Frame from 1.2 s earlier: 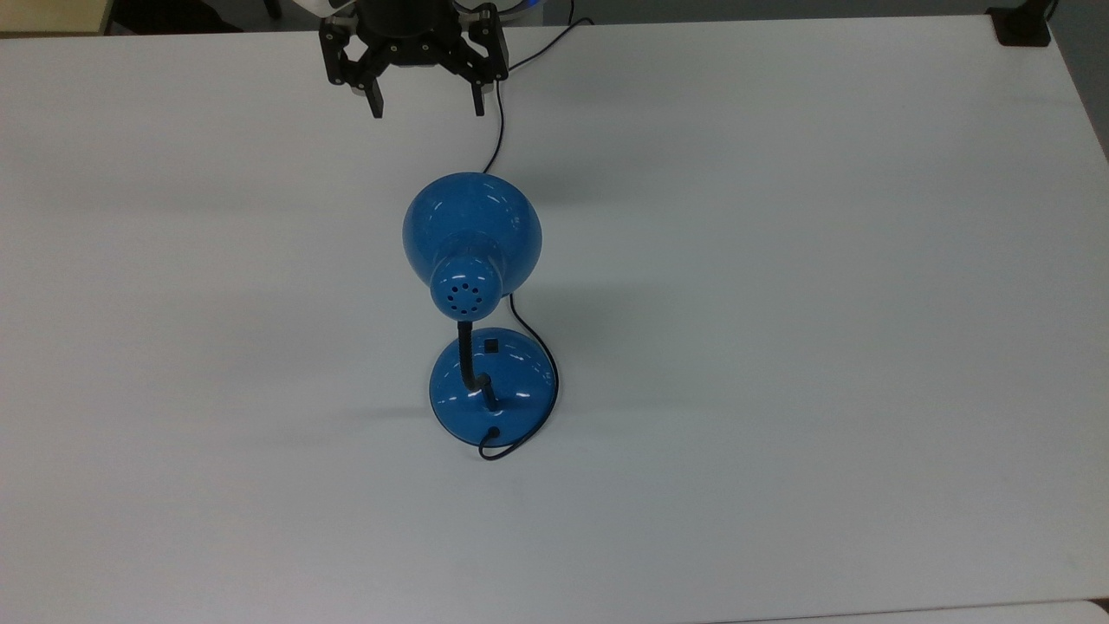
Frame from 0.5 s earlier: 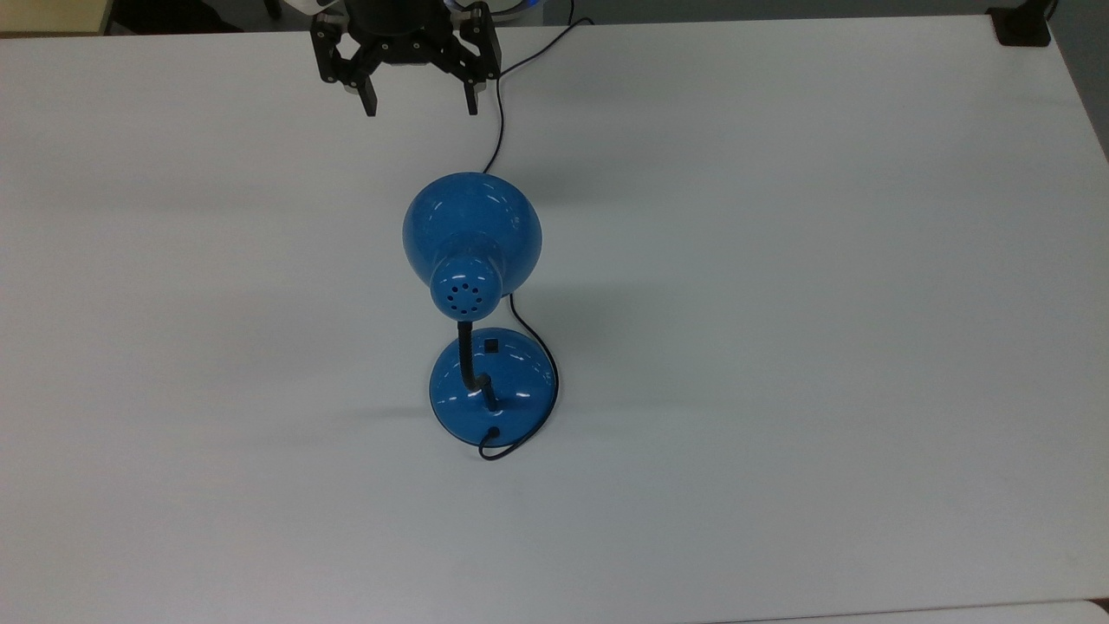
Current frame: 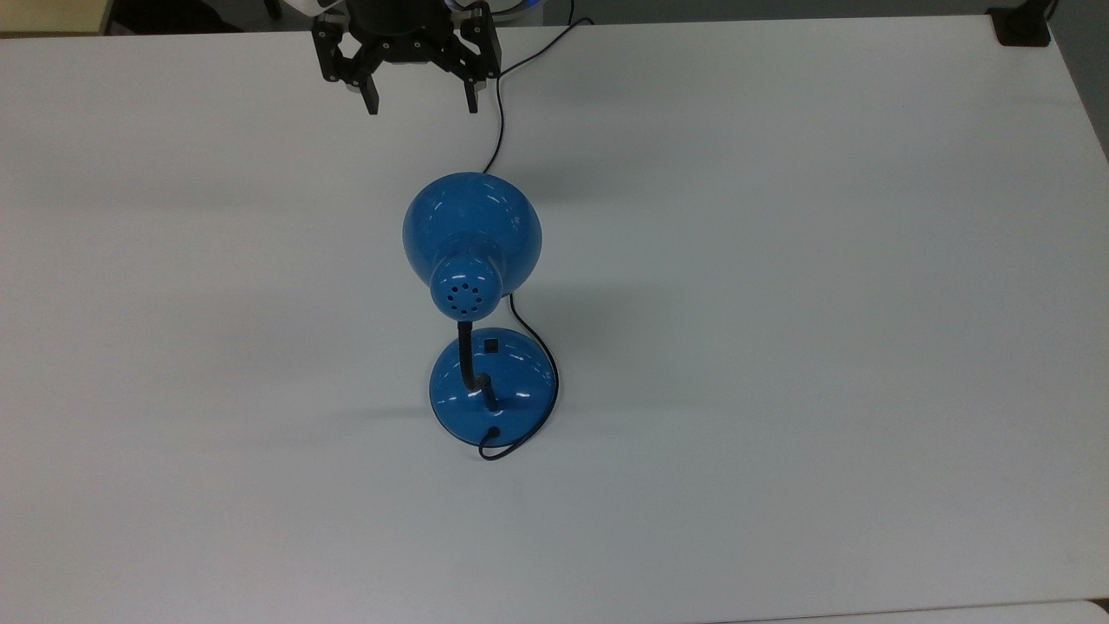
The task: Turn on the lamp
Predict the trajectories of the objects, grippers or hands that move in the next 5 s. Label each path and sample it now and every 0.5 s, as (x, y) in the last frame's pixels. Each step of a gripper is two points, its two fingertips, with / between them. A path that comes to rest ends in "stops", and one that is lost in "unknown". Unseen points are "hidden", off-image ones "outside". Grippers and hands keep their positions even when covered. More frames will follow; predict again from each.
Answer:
gripper: (376, 111)/(467, 107) (415, 117)/(435, 116) (455, 152)/(456, 152) (472, 237)/(473, 237) (480, 301)/(481, 301) (492, 324)/(492, 324) (502, 353)/(503, 353) (511, 363)/(512, 362) (510, 373)/(511, 373) (508, 369)/(508, 369) (506, 355)/(507, 355)

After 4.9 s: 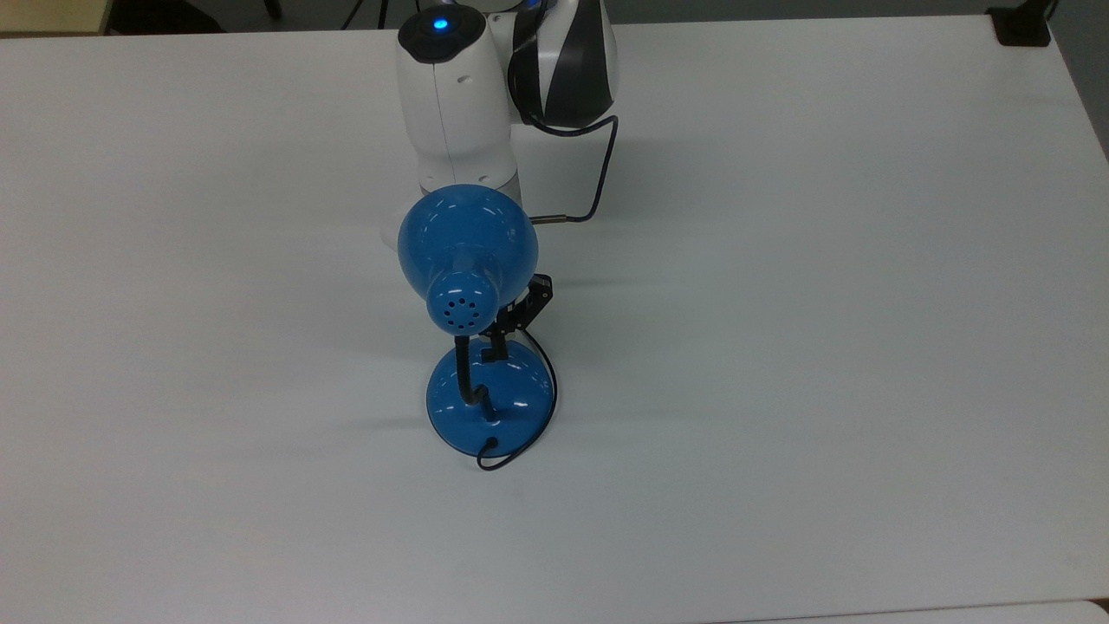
gripper: (506, 357)/(507, 357) (502, 355)/(503, 354) (500, 356)/(501, 356) (500, 358)/(500, 358) (500, 367)/(500, 367) (499, 370)/(500, 370) (493, 375)/(494, 375) (490, 376)/(491, 376) (486, 368)/(487, 368) (452, 278)/(467, 277) (349, 57)/(434, 51)

